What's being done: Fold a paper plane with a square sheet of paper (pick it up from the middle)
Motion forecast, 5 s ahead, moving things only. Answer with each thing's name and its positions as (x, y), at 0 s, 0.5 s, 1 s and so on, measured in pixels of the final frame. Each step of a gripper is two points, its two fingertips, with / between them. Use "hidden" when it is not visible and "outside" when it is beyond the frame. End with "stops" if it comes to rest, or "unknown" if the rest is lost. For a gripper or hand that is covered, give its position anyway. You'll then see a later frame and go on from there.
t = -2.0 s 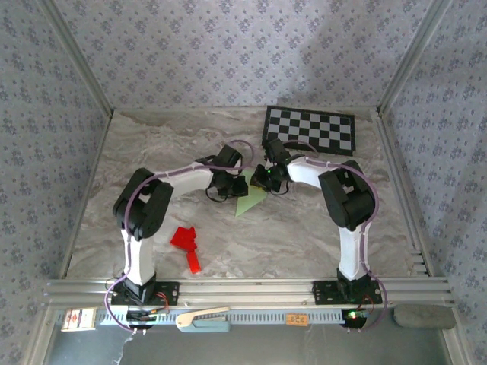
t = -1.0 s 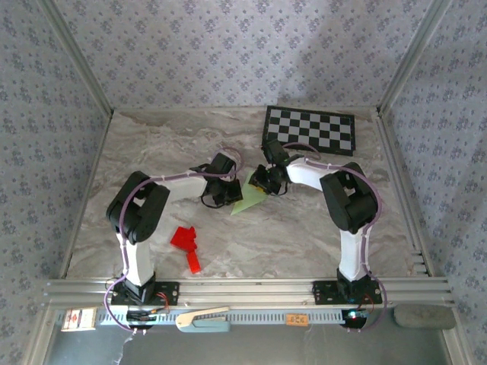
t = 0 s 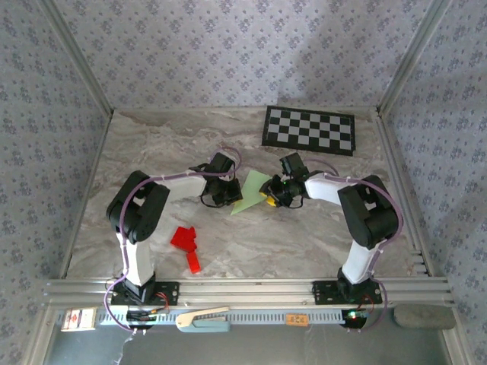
light green folded paper: (252, 190) (252, 190) (253, 189) (256, 187) (259, 186) (260, 186) (260, 187) (261, 189) stops
robot's left gripper: (239, 200)/(240, 200) (239, 200)/(240, 200) (238, 200)/(241, 199) (232, 189)/(247, 187) (242, 193)/(256, 202) (248, 195)/(257, 206) (249, 199)/(256, 207) (250, 201)/(254, 205) (249, 203)/(252, 206) (251, 205)/(254, 208) (252, 205)/(255, 209)

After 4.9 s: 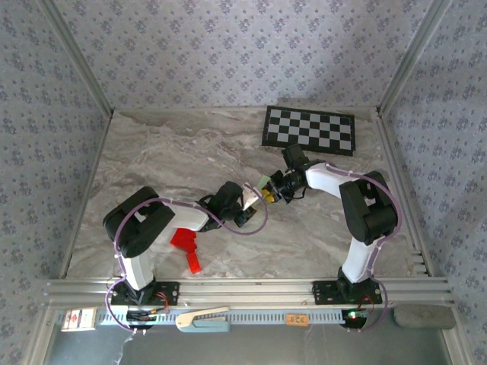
robot's right gripper: (264, 194)/(266, 197) (265, 195)/(266, 197) (265, 188)/(274, 200) (273, 178)/(283, 190) (278, 179)/(288, 188) (272, 181)/(280, 188) (266, 187)/(276, 192) stops

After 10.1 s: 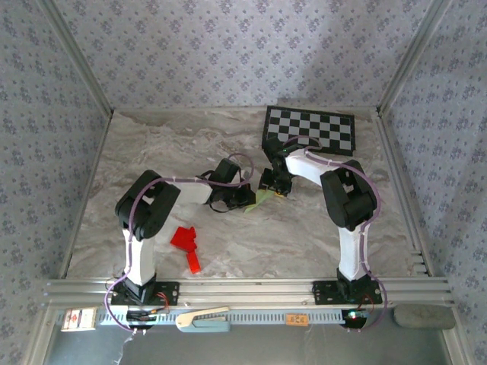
robot's right gripper: (266, 193)/(278, 197) (264, 189)/(277, 193) (266, 179)/(277, 182) (262, 193)/(264, 193) (261, 195)/(262, 196) (261, 195)/(263, 196) (263, 190)/(265, 191) (258, 193)/(259, 194) stops

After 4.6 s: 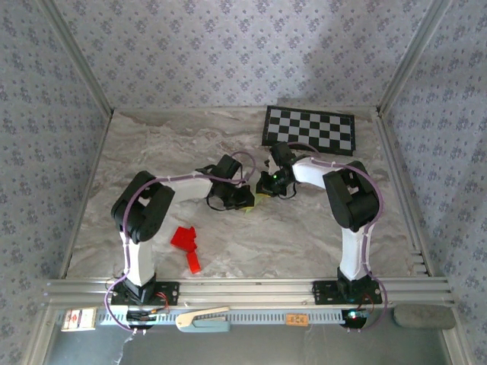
robot's right gripper: (258, 194)/(260, 195) (258, 194)/(260, 195) (258, 194)/(260, 194) (258, 194)/(260, 195) (258, 194)/(259, 195) (258, 194)/(259, 194) (258, 190)/(260, 191) (260, 190)/(262, 191) (265, 189)/(266, 190) (278, 180)/(279, 180) (290, 172)/(292, 173)

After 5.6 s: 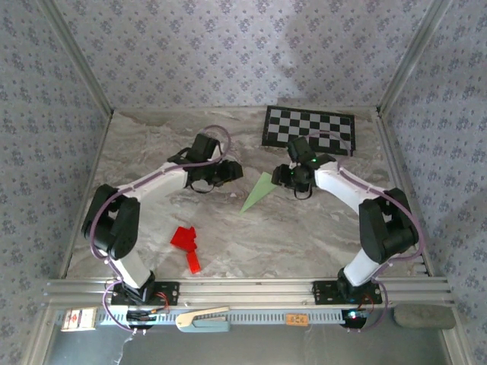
light green folded paper: (260, 189) (260, 189) (260, 189) (257, 189) (245, 187) (234, 185) (241, 192) stops
robot's left gripper: (233, 179)/(242, 175) (196, 185)/(216, 178) (190, 187)/(213, 180) (190, 187)/(213, 180) (186, 189)/(208, 179) (189, 188)/(205, 176) (214, 198)/(223, 190) (227, 194)/(235, 187) (234, 190)/(236, 188) (234, 191)/(234, 191) (225, 187)/(230, 184)
robot's right gripper: (277, 181)/(291, 185) (258, 184)/(275, 189) (259, 191)/(273, 195) (266, 192)/(271, 194) (261, 181)/(261, 181) (242, 180)/(242, 180) (249, 189)/(250, 189) (250, 189)/(251, 190) (250, 188)/(252, 190) (252, 191)/(255, 193) (254, 193)/(255, 193)

